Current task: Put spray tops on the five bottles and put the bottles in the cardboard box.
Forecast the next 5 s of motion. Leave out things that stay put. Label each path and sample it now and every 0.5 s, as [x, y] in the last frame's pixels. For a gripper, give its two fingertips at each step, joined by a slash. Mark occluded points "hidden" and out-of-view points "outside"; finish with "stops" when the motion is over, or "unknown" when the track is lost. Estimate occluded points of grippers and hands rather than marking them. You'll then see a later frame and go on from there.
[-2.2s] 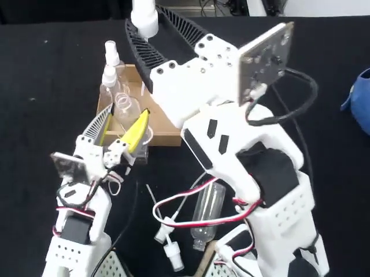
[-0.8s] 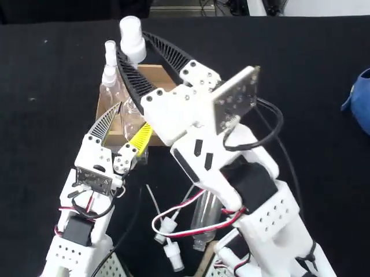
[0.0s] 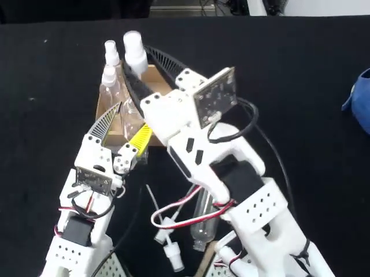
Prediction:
clear plastic bottle: [135, 119] [136, 120] [136, 119] [128, 117] [100, 109] [103, 107] [105, 103] [108, 103] [106, 107] [104, 111] [103, 114]
white spray top: [136, 55] [145, 83] [135, 98] [125, 97] [89, 89] [96, 86] [100, 79] [102, 79] [99, 85] [97, 90] [96, 94]
left gripper: [121, 102]/[154, 113] [123, 102]/[156, 114] [122, 102]/[156, 113] [114, 101]/[148, 110] [83, 98]/[118, 99] [88, 96]/[121, 97] [92, 90]/[123, 92] [94, 91]/[124, 93] [92, 95]/[122, 97] [90, 100]/[119, 101] [89, 103]/[118, 104]
right gripper: [123, 60]/[145, 46] [132, 87]/[154, 74] [151, 89]/[174, 74] [204, 82]/[230, 74] [211, 113]/[234, 112] [211, 118]/[233, 117] stops

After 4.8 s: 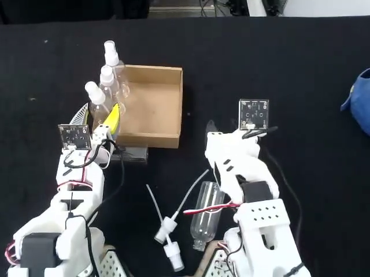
white spray top: [95, 93] [96, 95] [97, 96] [97, 96] [99, 98] [100, 100] stops
left gripper: [88, 103]/[117, 103] [89, 104]/[118, 105] [90, 104]/[119, 106] [90, 105]/[119, 106] [88, 105]/[121, 107] [87, 106]/[124, 107] [85, 109]/[125, 110] [81, 117]/[122, 118] [63, 131]/[105, 128] [44, 146]/[83, 139] [45, 156]/[82, 149]

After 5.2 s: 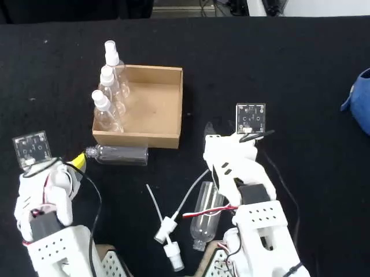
clear plastic bottle: [119, 155] [119, 155] [120, 157] [128, 166] [131, 170] [130, 166] [131, 166] [132, 165] [133, 165] [120, 173] [107, 181]
left gripper: [46, 160]/[84, 153] [51, 150]/[88, 144] [55, 151]/[91, 144] [62, 164]/[101, 163] [65, 177]/[101, 179] [90, 173]/[124, 184] [96, 173]/[126, 185] [102, 172]/[129, 186] [109, 172]/[131, 187] [91, 183]/[112, 200] [74, 193]/[93, 212]

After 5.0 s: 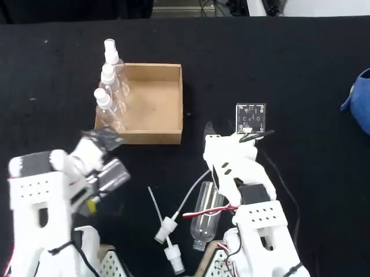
clear plastic bottle: [107, 181] [49, 173] [35, 168] [35, 174] [35, 174] [33, 177] [30, 182] [29, 184] [29, 185] [29, 186] [32, 181]
left gripper: [74, 193]/[93, 212] [29, 192]/[53, 203] [17, 178]/[51, 152] [12, 164]/[39, 122] [7, 171]/[34, 132] [1, 188]/[20, 152] [0, 203]/[7, 169] outside outside [24, 167]/[55, 186] [25, 169]/[49, 185]

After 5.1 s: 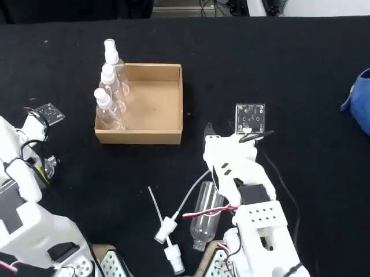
clear plastic bottle: [32, 179] [29, 186] [39, 191] [39, 192] [36, 192] [35, 193] [15, 177] [8, 181] [2, 188] stops
left gripper: [25, 169]/[47, 185] [18, 178]/[46, 186] [17, 189]/[54, 200] [13, 207]/[44, 217] [16, 207]/[41, 214] [16, 209]/[40, 217] [9, 188]/[36, 184] [4, 190]/[23, 182] [0, 193]/[8, 182] [0, 194]/[5, 183] [0, 194]/[6, 184]
right gripper: [209, 122]/[230, 121] [209, 122]/[230, 121] [209, 122]/[230, 121] [209, 122]/[230, 121] [209, 123]/[230, 122] [209, 124]/[230, 122] [180, 158]/[198, 145] [164, 199]/[176, 181] [163, 228]/[166, 206] [169, 234]/[163, 216] [170, 231]/[163, 217]

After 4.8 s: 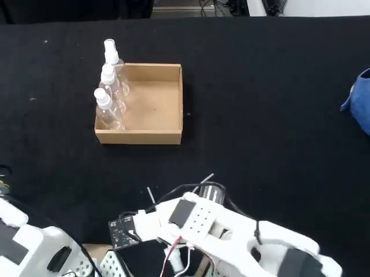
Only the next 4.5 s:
clear plastic bottle: [2, 189] [2, 189] [2, 189] [2, 182] [2, 125] [145, 58] [186, 98] [178, 113] [185, 125] [188, 133]
white spray top: [172, 222] [170, 217] [168, 212] [142, 153] [193, 82] [309, 44] [317, 14] [230, 8] [209, 12] [197, 15]
white spray top: [171, 248] [167, 249] [164, 250] [163, 246] stops
left gripper: [0, 194]/[6, 184] [0, 194]/[6, 184] [0, 194]/[6, 184] [0, 185]/[6, 172] [0, 118]/[1, 109] [127, 78]/[168, 93] [166, 104]/[200, 122] [162, 113]/[197, 130] [170, 124]/[202, 142] [175, 130]/[205, 149]
right gripper: [172, 232]/[164, 219] [167, 229]/[162, 214] [162, 225]/[161, 209] [136, 161]/[145, 146] [180, 84]/[205, 74] [284, 38]/[327, 39] [301, 0]/[344, 0] [218, 1]/[257, 0] [194, 7]/[229, 0] [179, 10]/[212, 0]

